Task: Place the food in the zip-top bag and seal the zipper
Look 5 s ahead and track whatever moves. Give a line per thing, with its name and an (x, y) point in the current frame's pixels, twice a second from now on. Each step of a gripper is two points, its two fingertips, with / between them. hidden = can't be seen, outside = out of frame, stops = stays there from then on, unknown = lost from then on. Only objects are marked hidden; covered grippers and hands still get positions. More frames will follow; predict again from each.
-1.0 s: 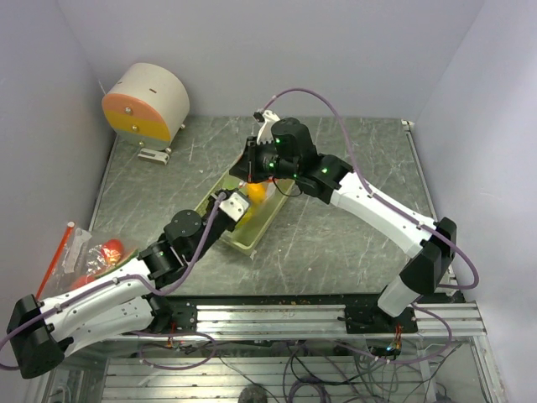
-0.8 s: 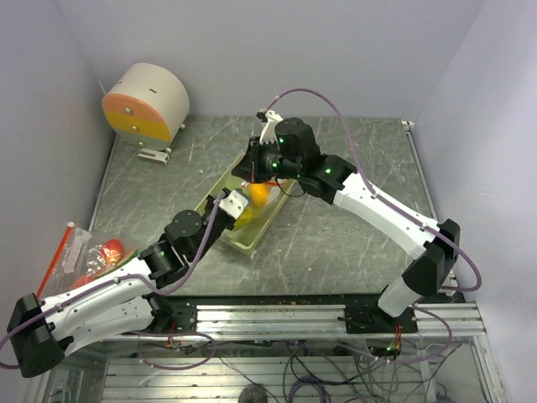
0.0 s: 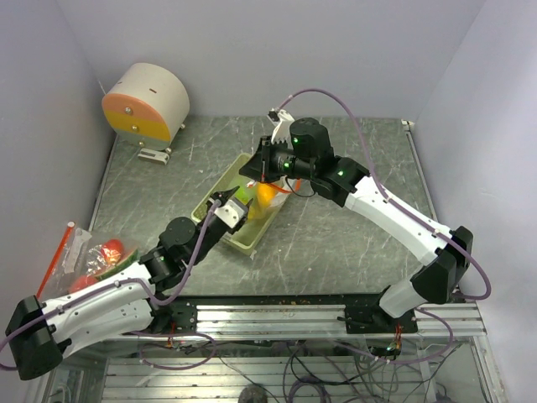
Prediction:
clear zip-top bag with red zipper and toy fruit: (263, 198) (262, 201) (258, 207) (246, 225) (235, 244) (238, 247) (241, 249) (249, 239) (258, 228) (260, 233) (263, 239)
robot's left gripper: (240, 188)/(253, 199) (250, 184)/(258, 191) (255, 186)/(255, 186) (249, 204)/(249, 204) (233, 217)/(233, 217) (238, 236)/(238, 236) (237, 236)/(237, 236) (236, 236)/(236, 236) (223, 212)/(238, 247) (233, 204)/(245, 236) (239, 206)/(245, 219)
robot's right gripper: (240, 171)/(241, 171) (239, 173)/(240, 173) (237, 172)/(246, 170) (268, 162)/(281, 148) (257, 194)/(260, 164) (259, 231)/(245, 194) (247, 233)/(232, 203) (242, 225)/(241, 222) (242, 204)/(242, 203) (249, 213)/(248, 212) (252, 219)/(251, 218)

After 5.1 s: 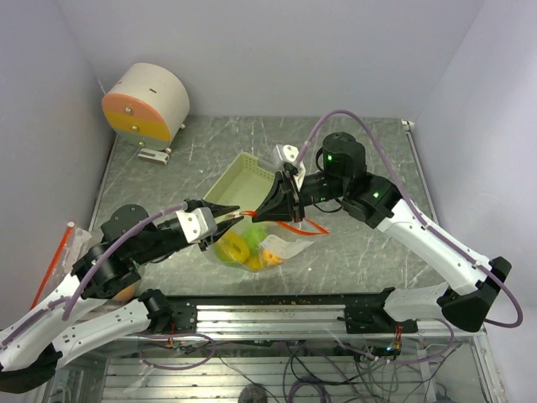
clear zip-top bag with red zipper and toy fruit: (263, 240) (256, 242) (251, 243) (251, 243) (249, 244) (246, 246) (233, 243) (217, 237) (209, 228) (190, 209) (162, 208)
robot's left gripper: (241, 208)/(244, 217) (242, 214)/(242, 214) (243, 219)/(243, 219) (244, 220)/(244, 220) (243, 220)/(243, 220) (241, 220)/(241, 220) (226, 219)/(226, 219) (199, 207)/(199, 207) (176, 198)/(176, 198) (172, 185)/(172, 185) (138, 163)/(140, 162)
robot's right gripper: (252, 219)/(251, 218) (252, 218)/(251, 216) (254, 222)/(251, 203) (238, 217)/(238, 204) (236, 219)/(235, 209) (236, 216)/(235, 213) (242, 212)/(242, 210) (255, 210)/(256, 208) (266, 200)/(267, 198) (263, 194)/(290, 172) (255, 200)/(281, 182)

